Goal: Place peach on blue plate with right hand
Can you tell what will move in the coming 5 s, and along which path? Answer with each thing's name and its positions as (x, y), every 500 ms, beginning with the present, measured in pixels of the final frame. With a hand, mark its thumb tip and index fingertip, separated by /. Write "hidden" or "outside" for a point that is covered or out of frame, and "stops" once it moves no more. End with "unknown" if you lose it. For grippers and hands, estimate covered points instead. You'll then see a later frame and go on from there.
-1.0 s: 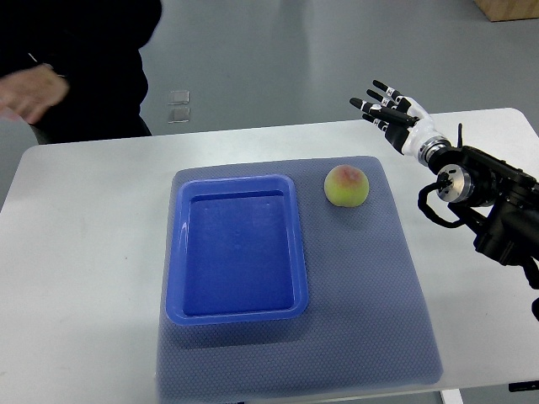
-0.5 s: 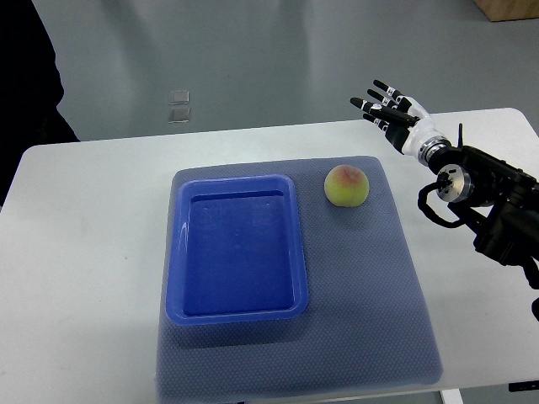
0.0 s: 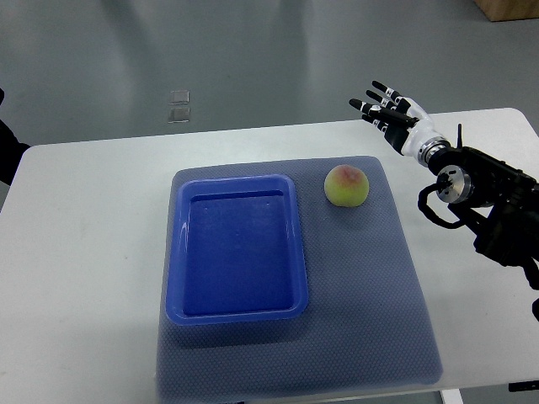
yellow-red peach: (346, 186) (346, 186) (346, 186) (346, 186) (346, 186) (346, 186) (346, 186) (319, 188) (251, 191) (229, 215) (229, 236)
right white-and-black robot hand: (350, 102)/(373, 82) (349, 103)/(372, 83) (341, 105)/(362, 79) (333, 139)/(330, 94) (341, 178)/(311, 135) (351, 204)/(308, 166) (352, 206)/(315, 177) (323, 207)/(294, 186) (259, 212)/(226, 192) (245, 231)/(199, 202) (236, 221)/(179, 181)

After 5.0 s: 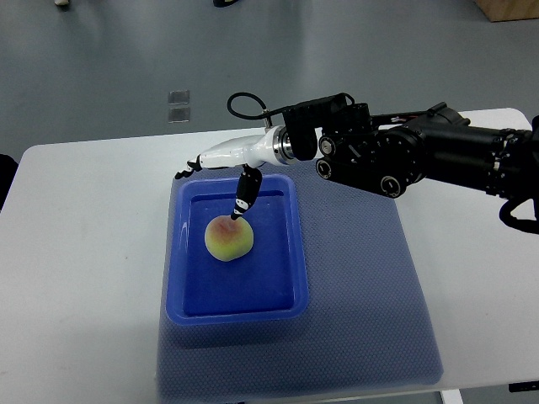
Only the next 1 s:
right white-and-black robot hand: (233, 217)/(176, 177) (260, 172)/(232, 133) (326, 126)/(335, 98)

